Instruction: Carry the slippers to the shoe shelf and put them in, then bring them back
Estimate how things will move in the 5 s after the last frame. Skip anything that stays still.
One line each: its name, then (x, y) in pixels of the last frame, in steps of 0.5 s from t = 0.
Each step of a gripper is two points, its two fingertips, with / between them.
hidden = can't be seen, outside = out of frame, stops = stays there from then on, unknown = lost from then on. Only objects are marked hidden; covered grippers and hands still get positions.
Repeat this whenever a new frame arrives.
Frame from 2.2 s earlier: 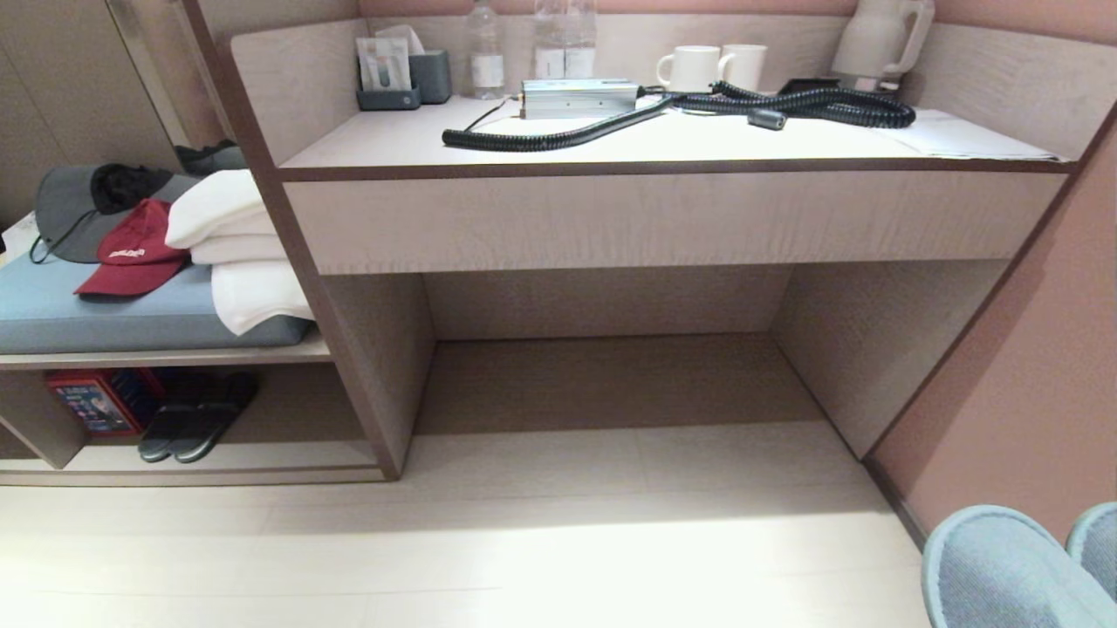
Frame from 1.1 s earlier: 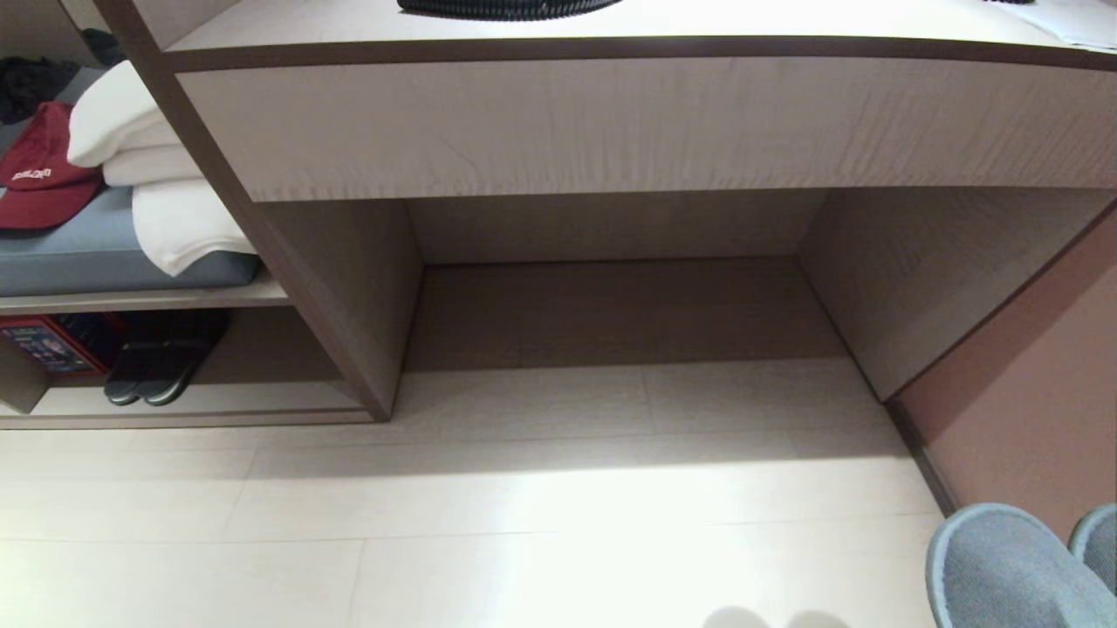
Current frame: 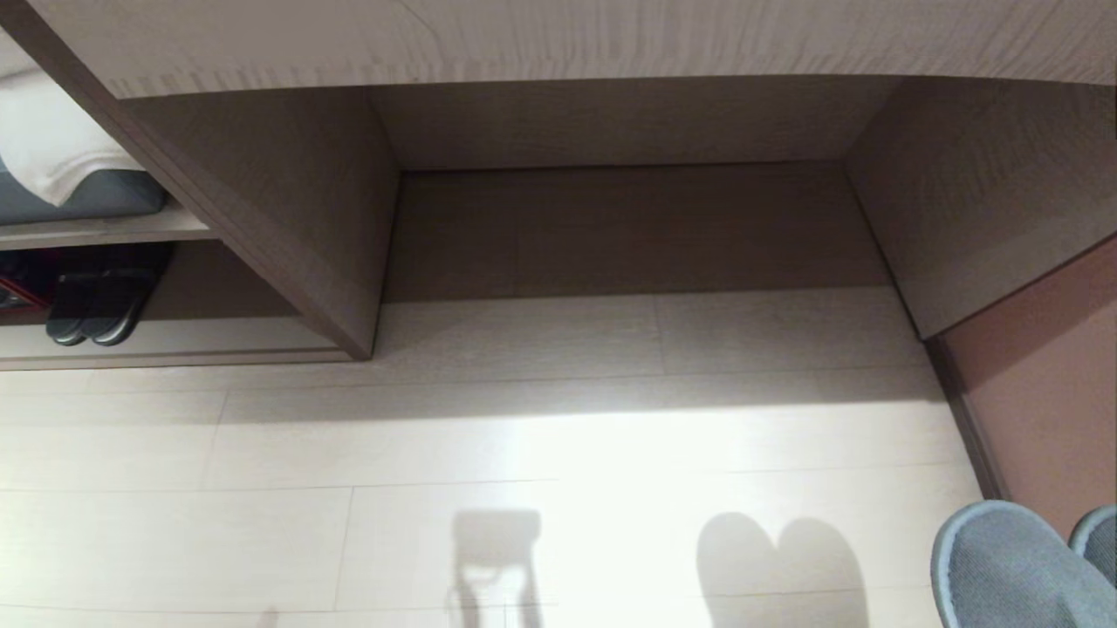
dark grey slipper: (1026, 579) (1026, 579) (1026, 579) (1026, 579) (1025, 579) (1023, 579) (1021, 579) (1036, 552) (1056, 516) (992, 314) (850, 161)
dark grey slipper: (1100, 555) (1100, 555) (1100, 555) (1100, 555) (1100, 555) (1100, 555) (1098, 555) (1103, 505) (1110, 437) (1075, 267) (956, 157)
robot's right gripper: outside outside outside outside outside outside outside outside outside (1031, 264)/(1036, 264) (895, 129)/(899, 129)

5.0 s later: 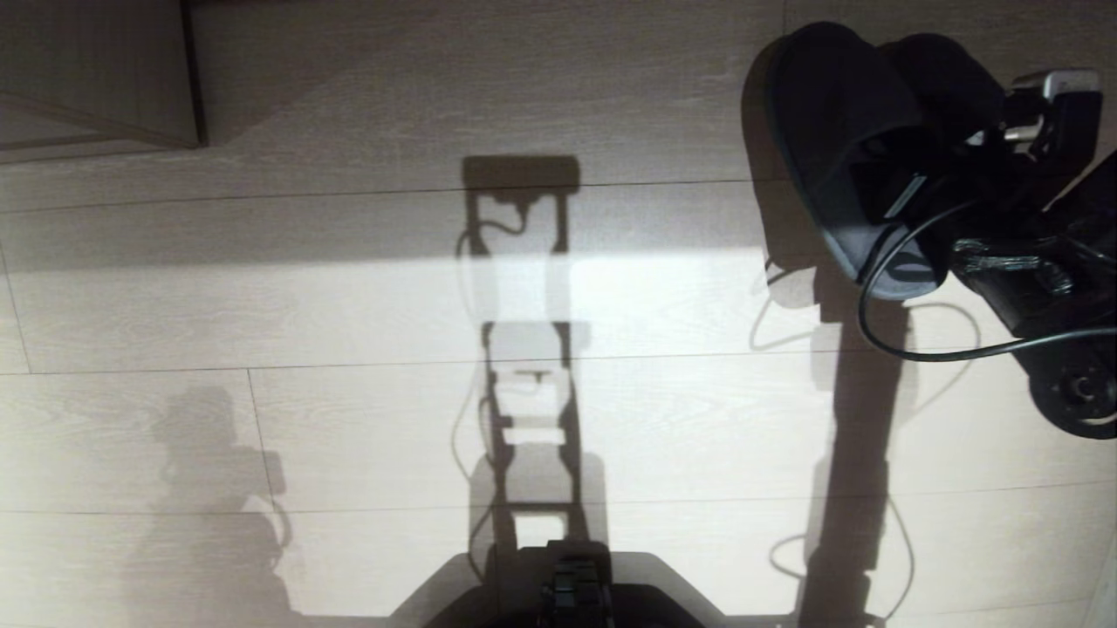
dark grey slipper: (850, 161) (793, 198) (780, 202) (774, 208) stops
dark grey slipper: (956, 157) (894, 206) (893, 211) (901, 221) (906, 236) (897, 237) (897, 236) (897, 235) (897, 235) (897, 237) (887, 229)
robot's right gripper: (895, 129)/(899, 129) (826, 198)/(834, 198) (798, 213)/(840, 214) (803, 209)/(865, 211) (808, 201)/(888, 203) (804, 220)/(890, 219) (807, 233)/(898, 228) (903, 216)/(972, 211) (1005, 194)/(1009, 194) (980, 200)/(983, 200) (942, 193)/(945, 193)

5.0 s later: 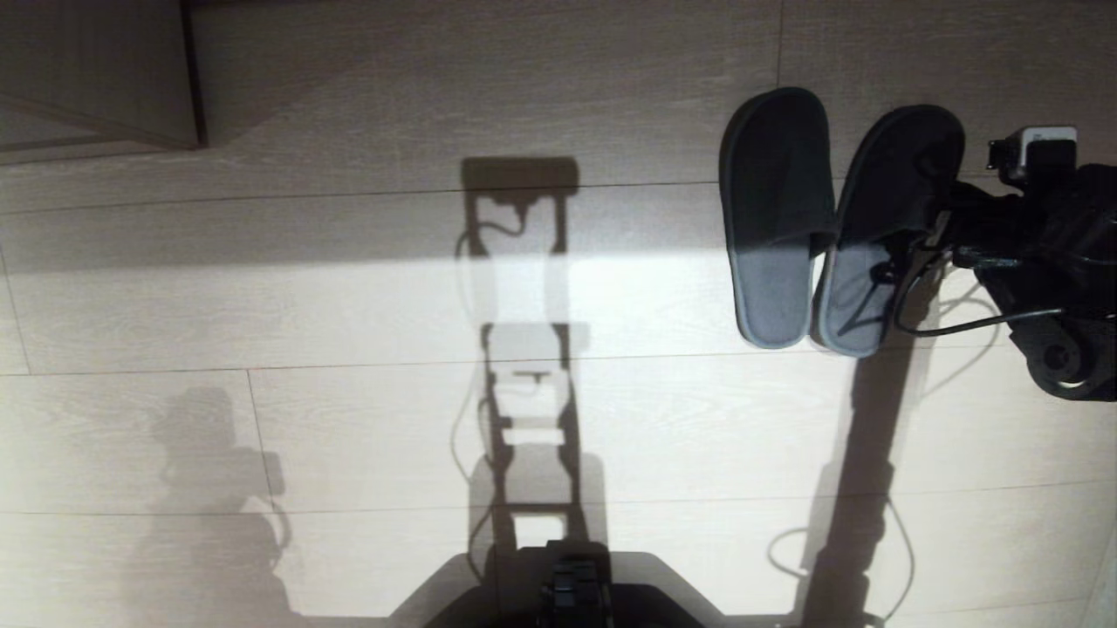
dark grey slipper: (775, 216) (757, 218) (749, 218) (749, 218) (749, 218) (749, 218) (748, 219) (740, 231) (716, 263) (697, 293) (682, 321)
dark grey slipper: (887, 229) (856, 221) (847, 220) (846, 220) (846, 220) (846, 220) (845, 221) (833, 231) (796, 263) (768, 293) (747, 321)
robot's right gripper: (942, 193)/(945, 193) (908, 178)/(910, 178) (944, 166)/(947, 166) (1053, 166)/(1056, 166) outside outside outside outside stops

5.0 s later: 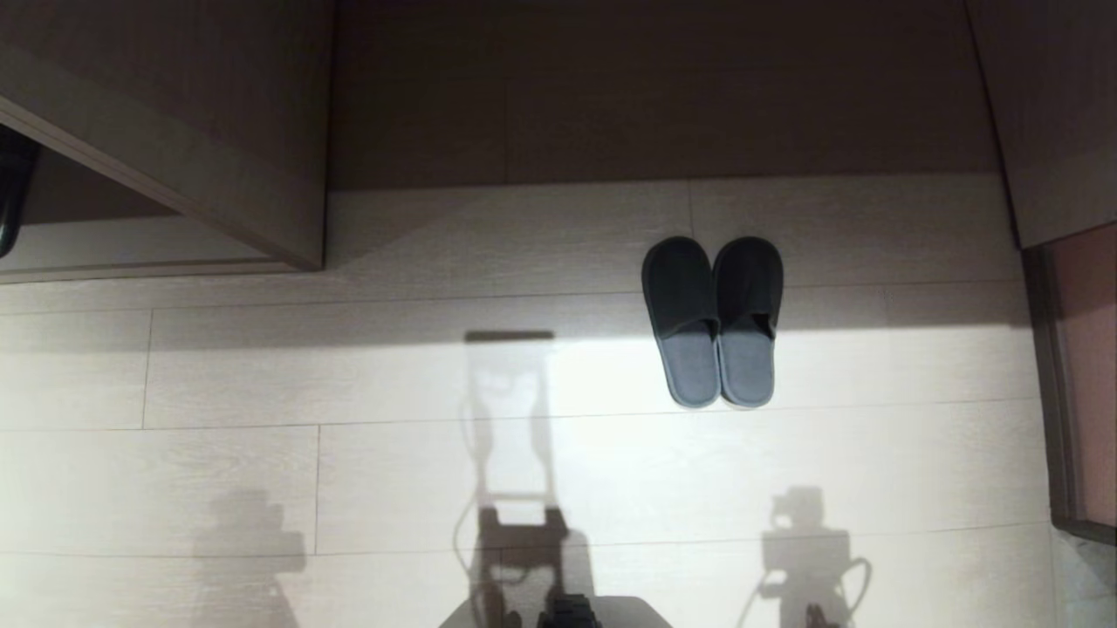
dark grey slipper: (682, 321) (671, 347) (663, 372) (657, 398) (652, 422) (648, 447) (645, 474) (643, 501) (642, 527) (640, 550) (644, 553)
dark grey slipper: (747, 321) (731, 347) (719, 372) (709, 398) (702, 422) (695, 447) (691, 473) (687, 499) (684, 525) (684, 548) (687, 551)

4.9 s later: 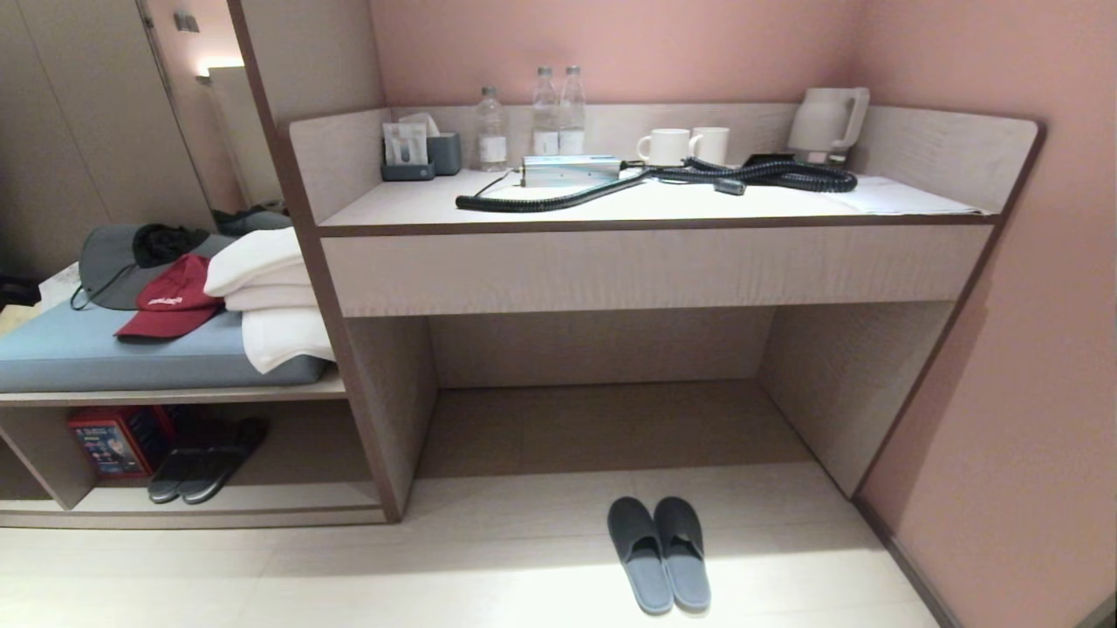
dark grey slipper: (639, 553) (677, 552) (715, 552) (752, 551) (790, 550) (805, 543) (798, 524) (780, 491) (766, 464) (753, 440) (743, 420)
dark grey slipper: (682, 551) (720, 551) (757, 550) (794, 549) (830, 547) (846, 541) (838, 522) (817, 490) (801, 462) (785, 438) (773, 420)

